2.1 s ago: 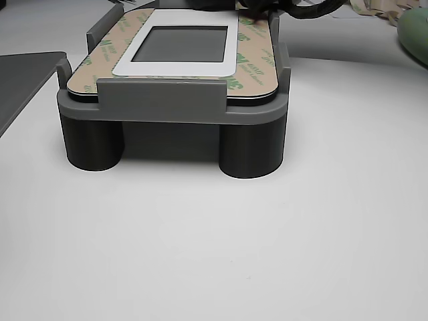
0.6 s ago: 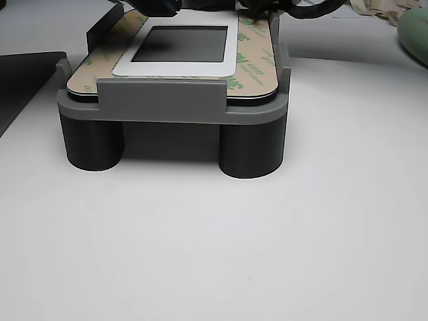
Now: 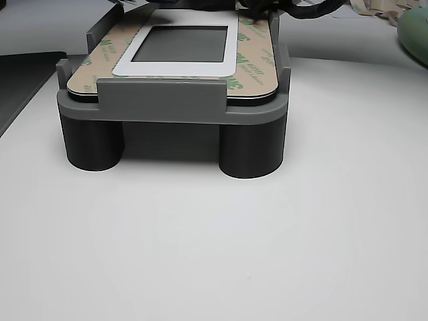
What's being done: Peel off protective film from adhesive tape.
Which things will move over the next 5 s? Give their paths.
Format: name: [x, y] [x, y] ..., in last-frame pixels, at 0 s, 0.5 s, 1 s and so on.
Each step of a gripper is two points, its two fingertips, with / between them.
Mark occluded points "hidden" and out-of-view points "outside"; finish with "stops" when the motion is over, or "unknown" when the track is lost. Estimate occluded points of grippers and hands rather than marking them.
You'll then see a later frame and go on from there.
left gripper: [166, 2]/[175, 0] [167, 14]/[177, 12] [166, 19]/[176, 16] [162, 18]/[171, 15] [159, 17]/[169, 14] [161, 18]/[171, 14] [163, 19]/[173, 15] [166, 14]/[175, 10] [165, 14]/[175, 10] [163, 17]/[173, 13] [164, 17]/[173, 14]

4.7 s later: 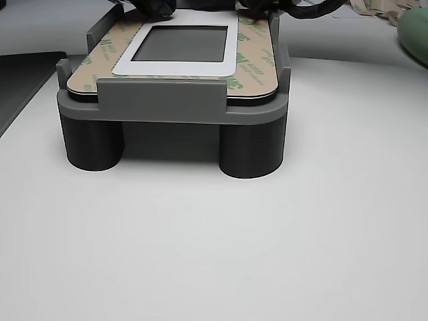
left gripper: [163, 18]/[172, 15] [165, 16]/[174, 13] [168, 14]/[177, 11] [167, 14]/[177, 11] [162, 17]/[172, 14] [162, 14]/[172, 11] [163, 11]/[172, 7] [164, 7]/[173, 3] [167, 16]/[177, 12] [165, 17]/[174, 13] [163, 18]/[172, 14]

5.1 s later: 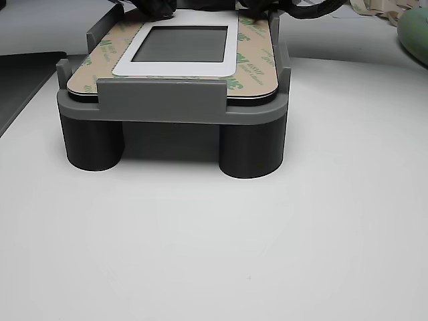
left gripper: [163, 18]/[172, 15] [160, 14]/[169, 10] [158, 13]/[168, 9] [157, 14]/[166, 10] [155, 15]/[165, 12] stops

